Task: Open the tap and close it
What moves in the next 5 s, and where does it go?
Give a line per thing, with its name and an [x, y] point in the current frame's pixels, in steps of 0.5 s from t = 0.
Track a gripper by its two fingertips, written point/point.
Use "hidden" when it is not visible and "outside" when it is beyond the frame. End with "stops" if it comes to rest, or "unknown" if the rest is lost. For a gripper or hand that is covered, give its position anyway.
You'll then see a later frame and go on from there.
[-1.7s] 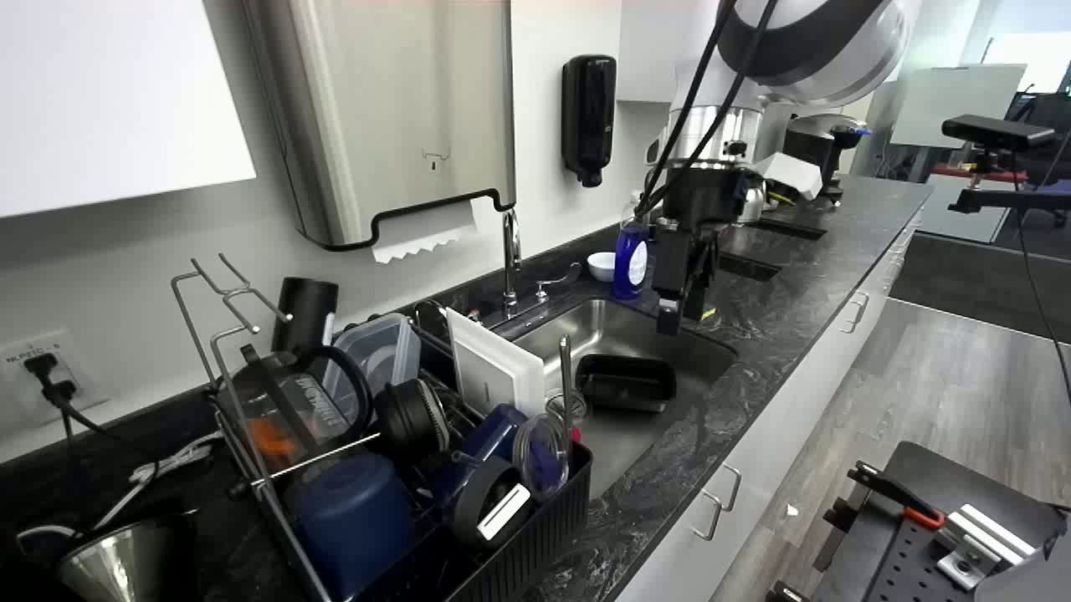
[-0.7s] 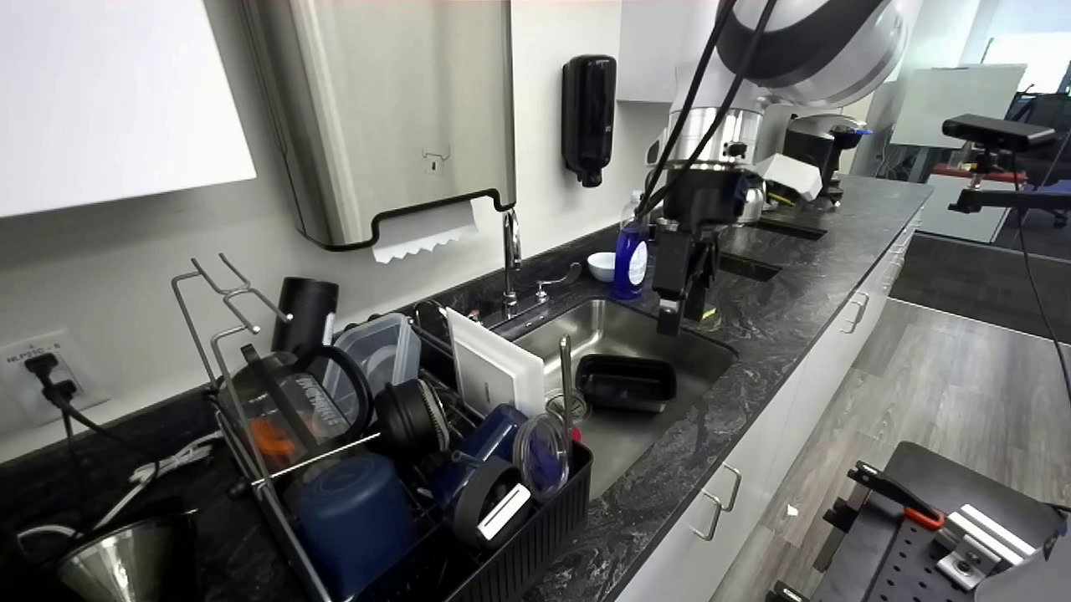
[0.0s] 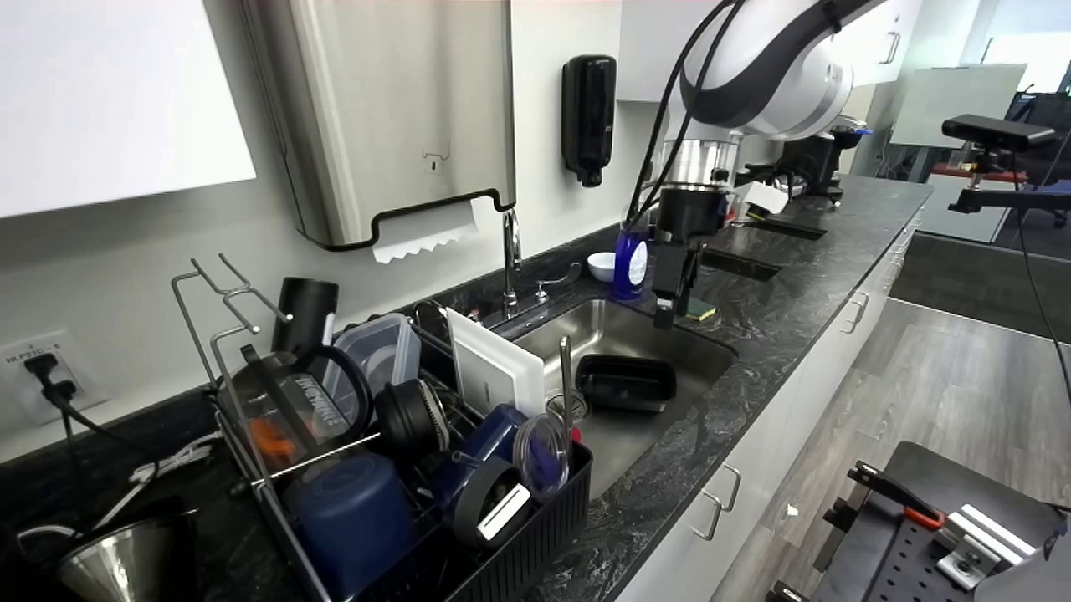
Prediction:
gripper: [677, 312]/[665, 325] [662, 287]/[650, 301] [644, 257]/[629, 272] [634, 251]/[617, 264] [630, 259]/[616, 274] [629, 265]/[619, 281] [615, 250]/[606, 267] [606, 243]/[599, 260] [606, 243]/[598, 261] [598, 267]/[594, 285] [595, 266]/[593, 286]

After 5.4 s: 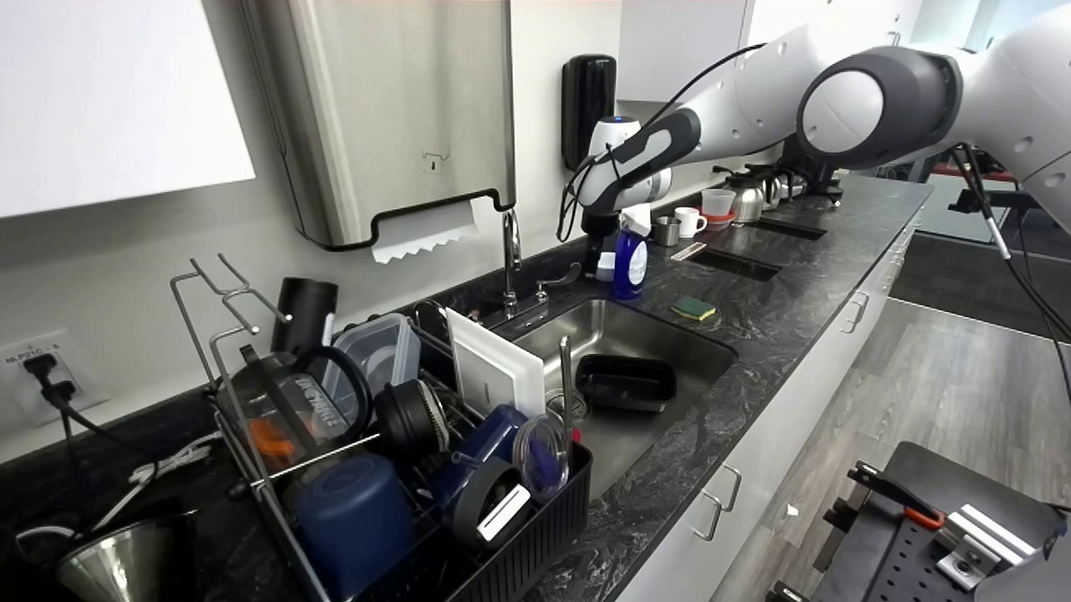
gripper: [590, 260]/[588, 281] [584, 253]/[583, 275] [581, 251]/[582, 274] [578, 258]/[580, 280] [581, 260]/[586, 280] [579, 260]/[584, 279] [578, 265]/[582, 285] [575, 271]/[580, 290] [572, 269]/[577, 289] stops

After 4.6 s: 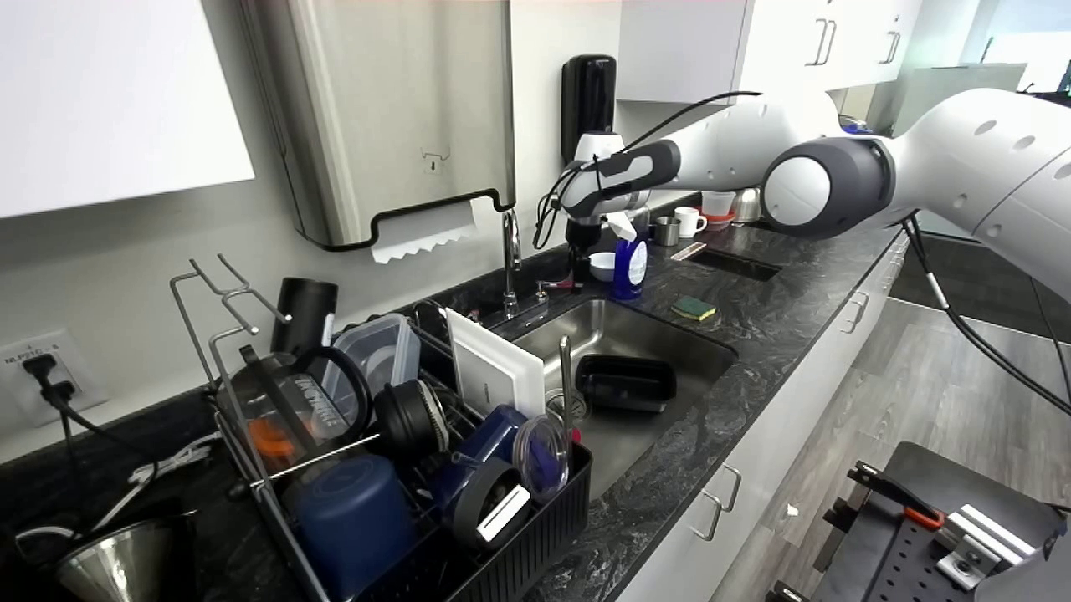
gripper: [570, 273]/[576, 292] [567, 276]/[573, 295] [567, 276]/[573, 295] [568, 268]/[570, 288] [575, 268]/[576, 288] [573, 271]/[575, 291] [578, 269]/[579, 288] [582, 271]/[584, 289] [587, 272]/[588, 289] [602, 248]/[596, 266] [615, 243]/[606, 261]

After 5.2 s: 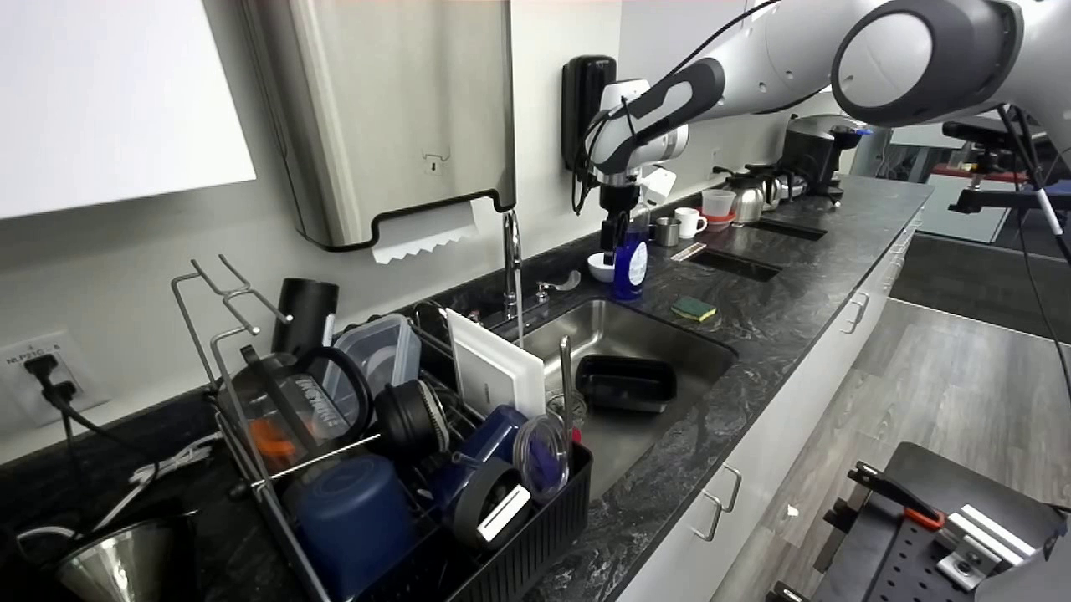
gripper: [618, 244]/[609, 261] [618, 245]/[609, 262] [614, 248]/[606, 265] [606, 254]/[599, 272] [619, 258]/[614, 275] [628, 254]/[624, 271] [618, 266]/[617, 282] [605, 282]/[607, 296] [595, 278]/[599, 290] [590, 289]/[593, 301] [582, 289]/[584, 303]

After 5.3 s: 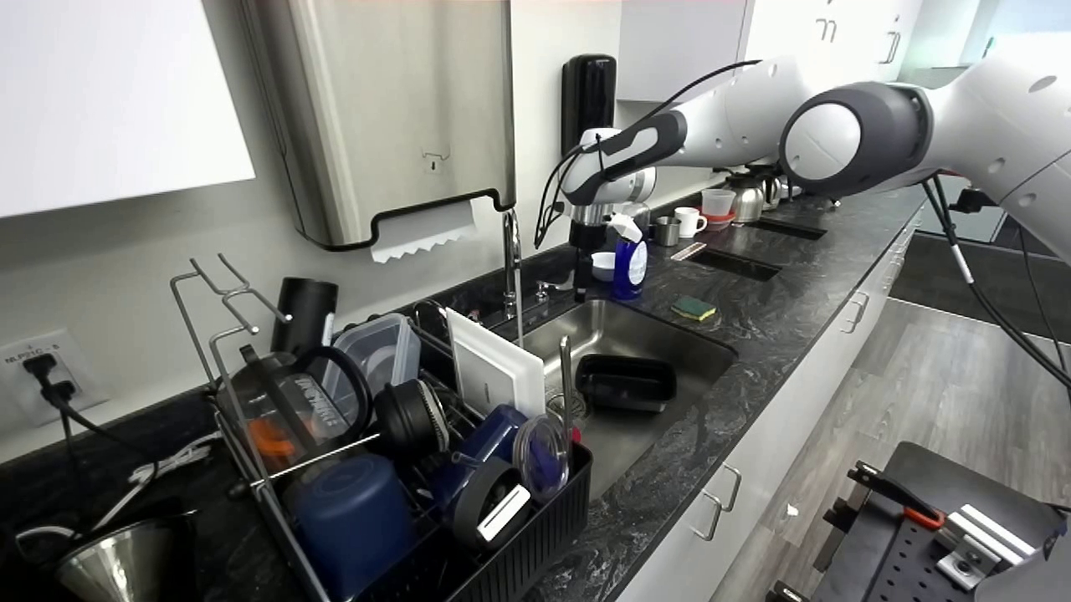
gripper: [577, 286]/[580, 301] [572, 280]/[576, 298] [571, 277]/[576, 296] [574, 276]/[579, 295] [576, 275]/[583, 295] [577, 273]/[583, 293] [577, 272]/[583, 293] [582, 271]/[584, 292] [590, 273]/[587, 293] [605, 274]/[601, 292] [618, 267]/[615, 285]

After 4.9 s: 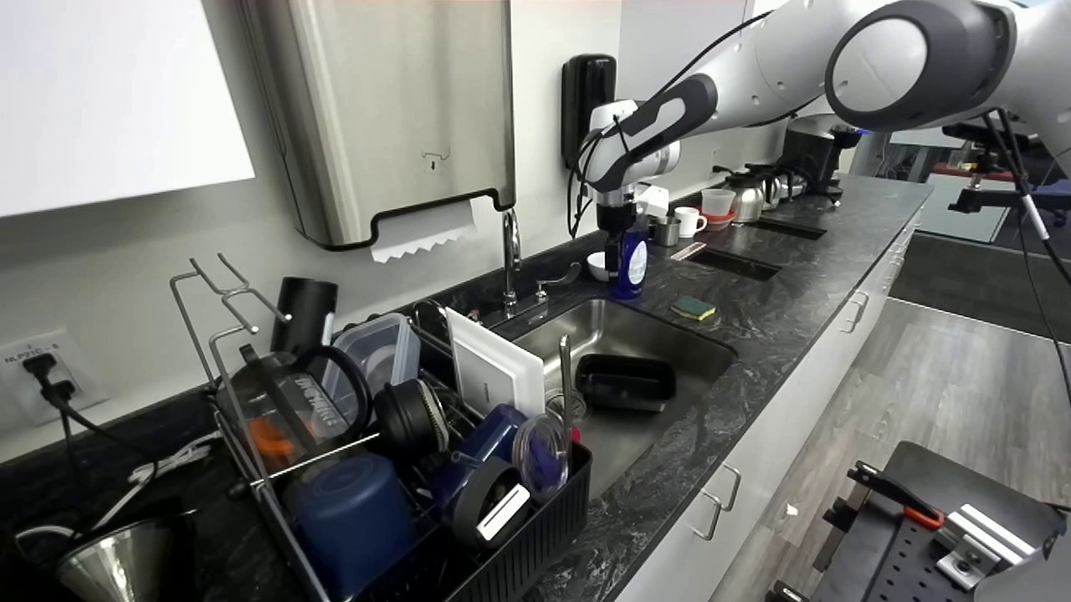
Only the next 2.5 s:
gripper: [618, 267]/[615, 284] [618, 269]/[614, 286] [622, 277]/[617, 294] [641, 265]/[638, 284] [676, 256]/[675, 278] [700, 267]/[703, 292]

